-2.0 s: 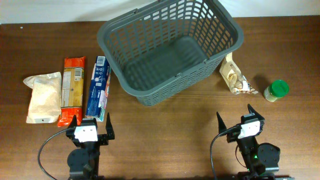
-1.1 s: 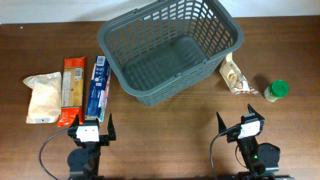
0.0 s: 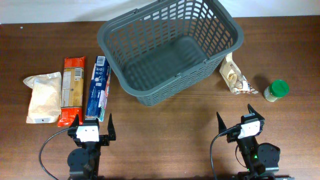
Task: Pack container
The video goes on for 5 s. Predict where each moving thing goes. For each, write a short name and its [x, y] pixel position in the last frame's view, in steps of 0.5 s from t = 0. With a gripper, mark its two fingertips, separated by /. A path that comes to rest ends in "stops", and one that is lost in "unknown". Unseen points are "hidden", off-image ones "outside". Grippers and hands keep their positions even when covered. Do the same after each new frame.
grey plastic basket: [170, 51] [170, 51] [170, 51] [170, 51] [170, 51] [170, 51] [170, 51] [170, 51] [170, 50] [171, 46] [175, 44]
robot's left gripper: [83, 114]/[110, 114] [83, 114]/[110, 114] [83, 114]/[110, 114] [83, 109]/[111, 110] [78, 63]/[107, 65] [81, 59]/[103, 62] [94, 66]/[94, 66] [152, 102]/[152, 102] [156, 99]/[156, 99] [155, 94]/[155, 94] [142, 83]/[142, 83]
robot's right gripper: [219, 112]/[245, 105] [219, 112]/[245, 105] [219, 112]/[245, 105] [219, 120]/[244, 112] [230, 83]/[259, 76] [233, 60]/[258, 58] [244, 33]/[244, 33] [234, 25]/[234, 25] [222, 40]/[222, 40] [222, 48]/[222, 48] [221, 60]/[221, 60]

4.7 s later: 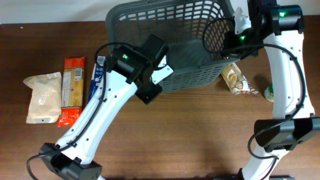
blue tissue pack: [98, 89] [98, 89] [98, 89] [98, 89] [98, 89] [98, 89] [98, 89] [98, 89] [98, 89] [86, 69] [66, 34]
robot's left gripper: [151, 89]/[151, 89] [139, 81]/[139, 81] [117, 62]/[121, 65] [60, 59]/[78, 58] [55, 60]/[78, 58] [45, 61]/[74, 57] [65, 69]/[91, 69] [90, 78]/[106, 82] [93, 81]/[112, 86] [103, 84]/[104, 84] [61, 4]/[62, 4]
robot's right gripper: [223, 54]/[223, 54] [214, 56]/[214, 56] [264, 29]/[264, 29] [261, 33]/[261, 33] [241, 35]/[241, 35] [244, 35]/[244, 35] [315, 37]/outside stops

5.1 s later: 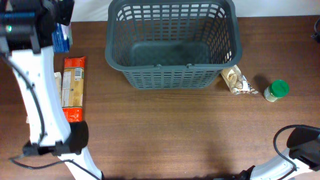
blue tissue pack: [62, 28] [162, 1] [175, 31] [177, 48] stops
orange spaghetti packet: [73, 91] [73, 91] [73, 91] [73, 91] [73, 91] [73, 91] [72, 88] [83, 68] [157, 38] [181, 39] [173, 61]
robot's left gripper: outside outside [175, 31]/[175, 32] outside/[151, 4] [43, 69]/[68, 63] [67, 88]/[88, 86] [78, 92]/[82, 92] [64, 54]/[65, 54] [157, 3]/[157, 4] [173, 56]/[173, 57] outside/[169, 18]

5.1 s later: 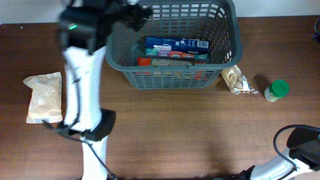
beige bag of rice: [44, 98] [44, 98] [44, 98] [45, 99] [39, 57] [74, 36] [142, 49] [182, 57] stops
robot's left gripper: outside/[153, 5] [36, 45]/[60, 40] [35, 93]/[57, 85] [50, 101]/[58, 98] [38, 65]/[38, 65] outside [187, 55]/[187, 58] outside/[159, 3] [24, 23]/[56, 25] [38, 49]/[64, 48] [38, 49]/[64, 48]
robot's right gripper: [314, 37]/outside [314, 37]/outside [314, 37]/outside [314, 37]/outside [314, 37]/outside [314, 37]/outside [314, 37]/outside [314, 37]/outside [315, 35]/outside [289, 72]/[309, 90] [275, 80]/[291, 98]

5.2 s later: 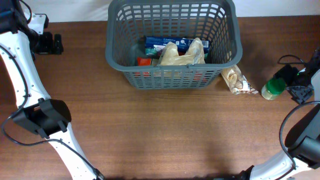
jar with green lid: [273, 89] [273, 89] [275, 92] [276, 93] [278, 96] [278, 99] [271, 99] [237, 78] [203, 58] [200, 59] [202, 62]
robot's right gripper: [275, 78]/[291, 96] [270, 73]/[283, 90] [267, 88]/[283, 104] [270, 87]/[285, 105] [273, 90]/[286, 106] [275, 93]/[284, 104] [280, 91]/[289, 101] [229, 12]/[247, 9] [188, 44]/[200, 42] [196, 55]/[209, 53] [239, 9]/[271, 13]

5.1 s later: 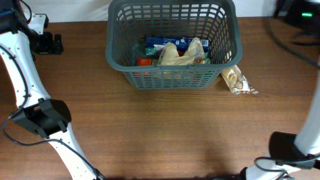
cream and brown printed pouch: [236, 78] [236, 78] [234, 80] [255, 70] [234, 57] [176, 49] [148, 52] [149, 51] [150, 50] [149, 44] [143, 19]
robot's right gripper: [279, 3]/[312, 15] [253, 61]/[272, 71] [227, 81]/[244, 87] [245, 86]/[246, 87] [273, 25]/[274, 25] [172, 47]/[174, 47] [155, 63]/[171, 58] [180, 31]/[200, 28] [161, 50]/[173, 46] [158, 60]/[178, 51] [149, 24]/[170, 11]

